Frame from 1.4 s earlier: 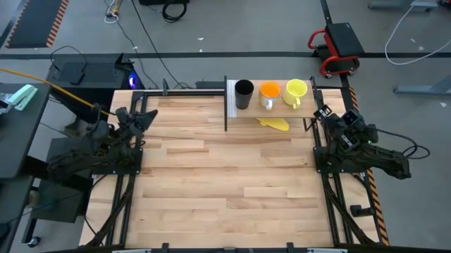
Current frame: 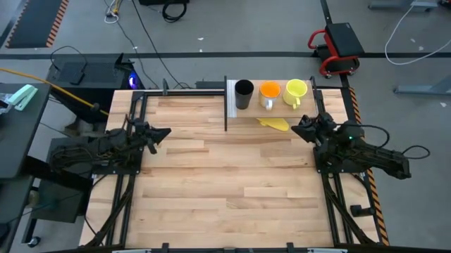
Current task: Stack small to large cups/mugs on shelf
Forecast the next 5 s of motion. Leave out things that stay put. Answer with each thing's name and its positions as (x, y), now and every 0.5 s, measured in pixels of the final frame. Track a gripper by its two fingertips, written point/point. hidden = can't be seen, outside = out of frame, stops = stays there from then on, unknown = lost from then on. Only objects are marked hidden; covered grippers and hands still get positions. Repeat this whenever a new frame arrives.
robot's left gripper: (171, 130)/(172, 130) (173, 137)/(173, 138) (173, 139)/(174, 140) stops
robot's right gripper: (291, 127)/(291, 127) (292, 133)/(292, 132) (287, 138)/(287, 137) (284, 137)/(284, 136) (285, 136)/(285, 135) (284, 135)/(284, 134) stops

